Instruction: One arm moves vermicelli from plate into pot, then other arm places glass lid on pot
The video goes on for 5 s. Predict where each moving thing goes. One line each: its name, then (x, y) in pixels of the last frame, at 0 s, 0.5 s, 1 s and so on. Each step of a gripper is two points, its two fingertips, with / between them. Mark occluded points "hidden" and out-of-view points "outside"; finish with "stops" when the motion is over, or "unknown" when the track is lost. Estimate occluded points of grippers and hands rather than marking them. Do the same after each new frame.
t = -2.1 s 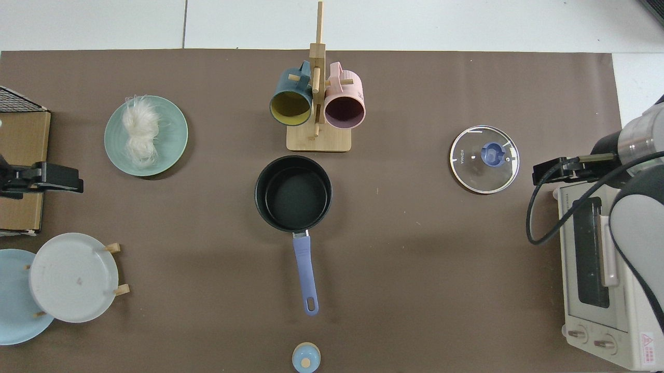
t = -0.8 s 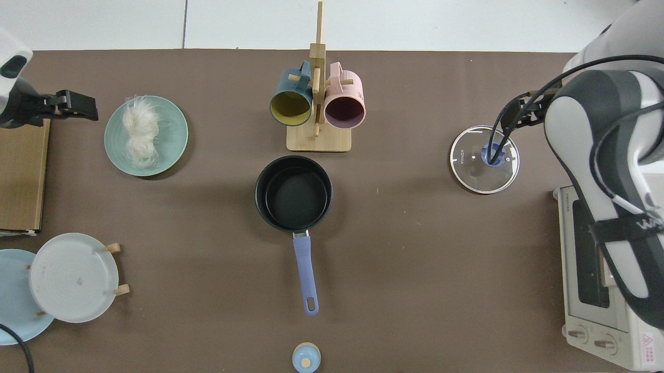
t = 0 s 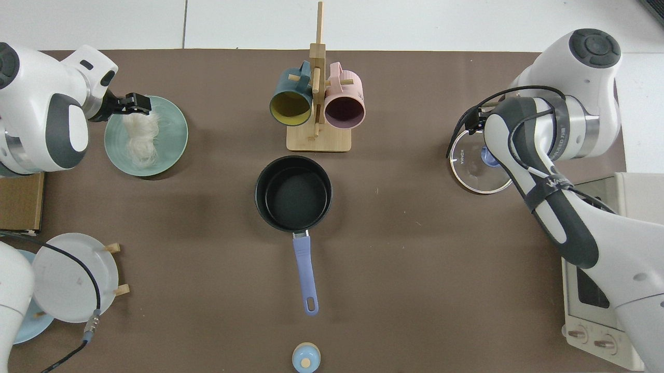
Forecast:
white vermicelli bundle: (140, 132) (140, 132) (136, 133) (121, 139) (227, 178) (290, 202) (301, 201) (303, 195) (303, 193) hidden hidden
glass lid with blue knob: (485, 160) (485, 160) (485, 160) (485, 160) (485, 158) (490, 151) (507, 154) (477, 173) hidden hidden hidden
robot's left gripper: (147, 113)/(109, 118) (159, 127)/(123, 129) (150, 126)/(131, 129) (130, 125)/(110, 128) (267, 169)/(246, 172) (300, 190)/(283, 193) (313, 187)/(294, 191) (283, 174)/(244, 183) (146, 155)/(93, 163) (99, 164)/(44, 171) (104, 163)/(49, 170)
robot's right gripper: (510, 130)/(473, 132) (511, 145)/(475, 146) (508, 153)/(472, 154) (508, 157)/(472, 157) (506, 157)/(482, 158) (505, 145)/(479, 146) (537, 151)/(506, 153) (511, 170)/(478, 172) (402, 198)/(367, 197) (328, 185)/(299, 183) (308, 185)/(280, 185)

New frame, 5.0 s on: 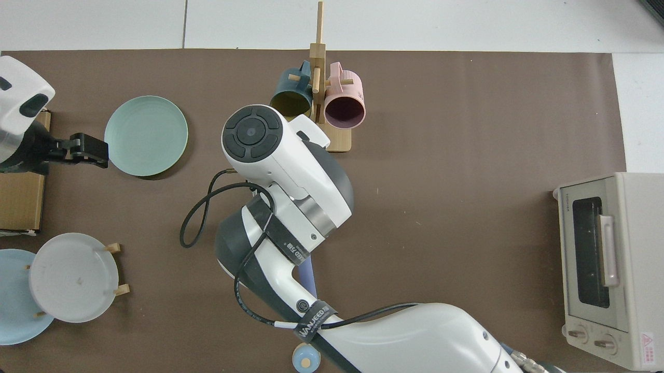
robot's right gripper: (307, 186)/(279, 186) (307, 186)/(278, 186) (307, 185)/(279, 185) (306, 186)/(278, 186) (305, 187)/(278, 186) (306, 191)/(279, 190) (309, 190)/(281, 189) (309, 189)/(282, 189) (310, 189)/(279, 189) (315, 189)/(273, 188) (310, 175)/(269, 173)

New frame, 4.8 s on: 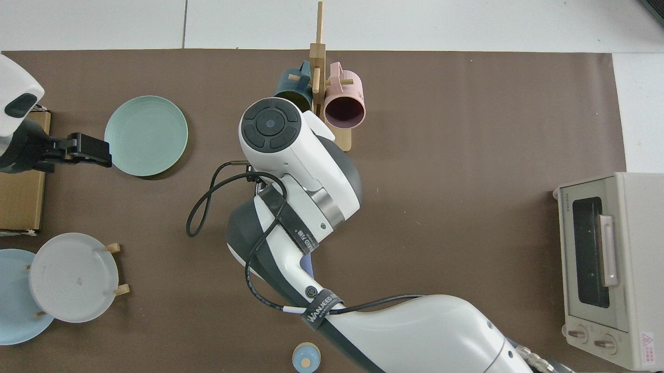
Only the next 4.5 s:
robot's right gripper: (311, 181)/(269, 179) (314, 171)/(273, 167) (310, 173)/(270, 168) (310, 173)/(270, 170) (318, 175)/(273, 171) (419, 168)/(364, 166) (516, 178)/(465, 180) (529, 189)/(482, 190) (568, 186)/(520, 188) (569, 186)/(521, 189)

